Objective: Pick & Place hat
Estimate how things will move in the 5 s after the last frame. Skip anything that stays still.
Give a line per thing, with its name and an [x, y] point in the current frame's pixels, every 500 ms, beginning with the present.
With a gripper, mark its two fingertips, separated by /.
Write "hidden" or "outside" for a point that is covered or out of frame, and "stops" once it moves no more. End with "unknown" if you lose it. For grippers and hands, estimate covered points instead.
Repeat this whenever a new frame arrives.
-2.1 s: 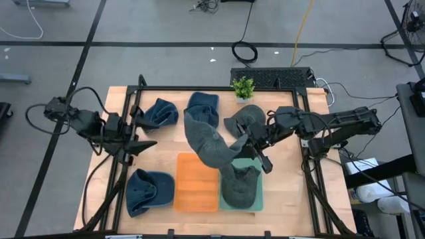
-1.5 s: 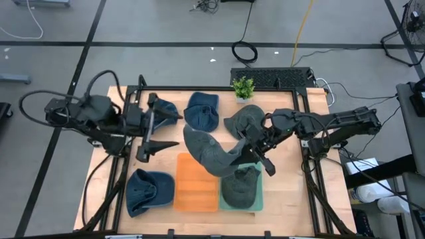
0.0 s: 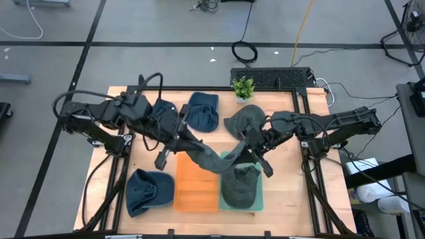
dark green cap: [212, 155] [212, 150] [201, 147] [205, 148] [210, 151] [213, 150] [213, 153] [214, 152] [228, 153] [239, 161] [242, 175]
robot's left gripper: [203, 148]/[203, 149] [196, 144]/[196, 144] [190, 136]/[190, 136] [204, 137]/[204, 137] [218, 138]/[217, 138] [220, 141]/[220, 141] [220, 139]/[220, 139] [220, 140]/[220, 142] [205, 129]/[201, 143] [179, 109]/[171, 131] [164, 93]/[158, 116]
robot's right gripper: [229, 163]/[229, 162] [236, 158]/[234, 155] [260, 126]/[257, 120] [246, 120]/[244, 111] [235, 138]/[232, 129] [230, 143]/[228, 134] [228, 149]/[226, 143] [227, 146]/[227, 146] [234, 146]/[234, 146] [250, 156]/[250, 156] [247, 170]/[247, 170]

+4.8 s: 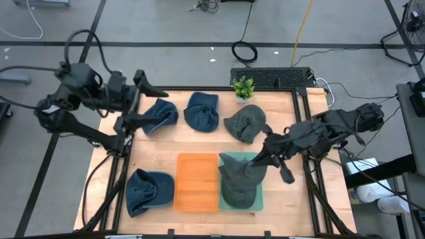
dark green cap: [244, 171] [239, 181] [236, 183] [239, 182] stops
robot's left gripper: [168, 95]/[161, 118] [162, 92]/[155, 116] [160, 94]/[153, 117] [159, 94]/[152, 117] [159, 93]/[153, 116] [159, 90]/[155, 113] [159, 87]/[156, 110] stops
robot's right gripper: [251, 165]/[251, 165] [243, 180]/[243, 180] [238, 182]/[238, 182] [244, 173]/[244, 173] [243, 168]/[243, 168] [246, 165]/[246, 165] [244, 166]/[244, 165] [245, 166]/[245, 158] [245, 160]/[244, 151] [249, 148]/[245, 139] [252, 130]/[251, 123]

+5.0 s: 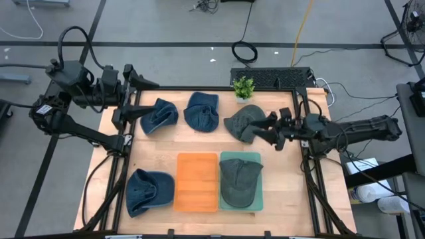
dark green cap: [246, 123] [246, 123] [246, 123] [246, 123] [245, 125] [243, 126] [238, 126] [240, 120] [241, 112] [247, 85] [249, 56]
robot's left gripper: [160, 86]/[157, 107] [162, 83]/[162, 103] [167, 80]/[167, 99] [166, 80]/[167, 99] [167, 81]/[167, 100] [167, 81]/[167, 100] [167, 81]/[167, 100] [166, 81]/[167, 100] [166, 81]/[167, 98] [166, 77]/[168, 94] [166, 68]/[168, 87]
robot's right gripper: [252, 130]/[251, 123] [257, 107]/[261, 105] [263, 98]/[270, 99] [261, 103]/[269, 103] [259, 109]/[266, 108] [255, 115]/[260, 115] [256, 116]/[256, 116] [256, 111]/[256, 111] [263, 109]/[263, 109] [276, 89]/[276, 89] [278, 71]/[278, 71]

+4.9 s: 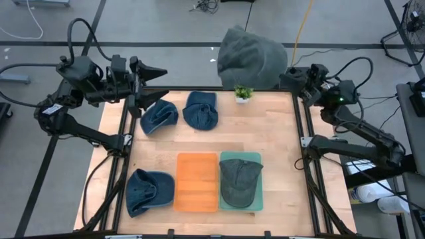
dark green cap: [251, 60] [241, 39] [211, 43] [188, 49] [186, 51] [184, 56] [167, 72] [162, 110] [172, 137] [182, 152] [191, 163]
robot's left gripper: [167, 71]/[169, 90] [161, 59]/[164, 80] [169, 60]/[171, 83] [190, 71]/[187, 97] [194, 83]/[191, 99] [192, 90]/[192, 91] [164, 101]/[163, 101] [153, 138]/[153, 138] [153, 160]/[152, 161] [161, 172]/[161, 172] [173, 174]/[173, 174]
robot's right gripper: [279, 74]/[279, 74] [269, 65]/[269, 65] [244, 74]/[244, 74] [225, 82]/[225, 82] [223, 85]/[223, 85] [218, 90]/[218, 88] [214, 109]/[210, 94] [225, 115]/[220, 99] [224, 119]/[220, 105] [217, 126]/[216, 114] [208, 138]/[208, 126]

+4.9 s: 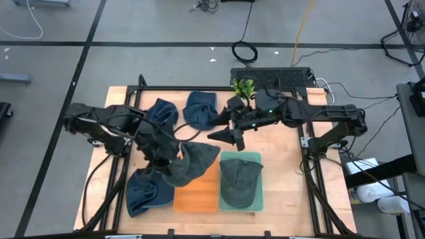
dark green cap: [190, 163] [196, 161] [201, 158] [206, 160] [210, 162] [218, 165] [230, 170] [241, 175] [239, 181] [235, 188] [236, 189]
robot's left gripper: [171, 174]/[170, 174] [180, 170]/[180, 170] [182, 167]/[182, 168] [182, 167]/[182, 168] [182, 167]/[181, 169] [172, 137]/[168, 146] [146, 100]/[141, 113] [146, 99]/[142, 110] [145, 100]/[141, 111] [144, 103]/[140, 114] [144, 103]/[140, 115]
robot's right gripper: [207, 135]/[207, 124] [204, 148]/[204, 136] [205, 150]/[204, 138] [207, 152]/[206, 144] [208, 152]/[208, 152] [221, 150]/[221, 150] [235, 162]/[235, 162] [244, 172]/[244, 172] [241, 184]/[241, 184] [235, 197]/[235, 197] [235, 187]/[235, 187]

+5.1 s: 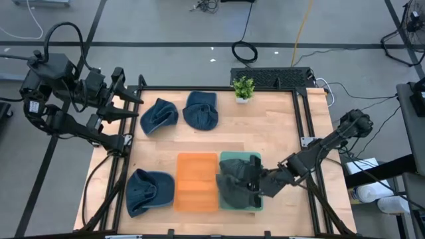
robot's left gripper: [144, 103]/[140, 115] [144, 102]/[140, 114] [144, 102]/[140, 114] [145, 102]/[140, 114] [145, 99]/[142, 111] [148, 88]/[146, 105] [153, 101]/[159, 118] [161, 107]/[169, 119] [158, 112]/[167, 124] [151, 117]/[161, 128] [150, 121]/[158, 130]
robot's right gripper: [236, 183]/[236, 183] [240, 169]/[240, 169] [243, 171]/[243, 169] [240, 164]/[242, 153] [234, 139]/[237, 126] [257, 113]/[257, 100] [249, 109]/[250, 95] [235, 106]/[238, 88] [236, 106]/[238, 88] [235, 101]/[238, 84] [232, 102]/[235, 85]

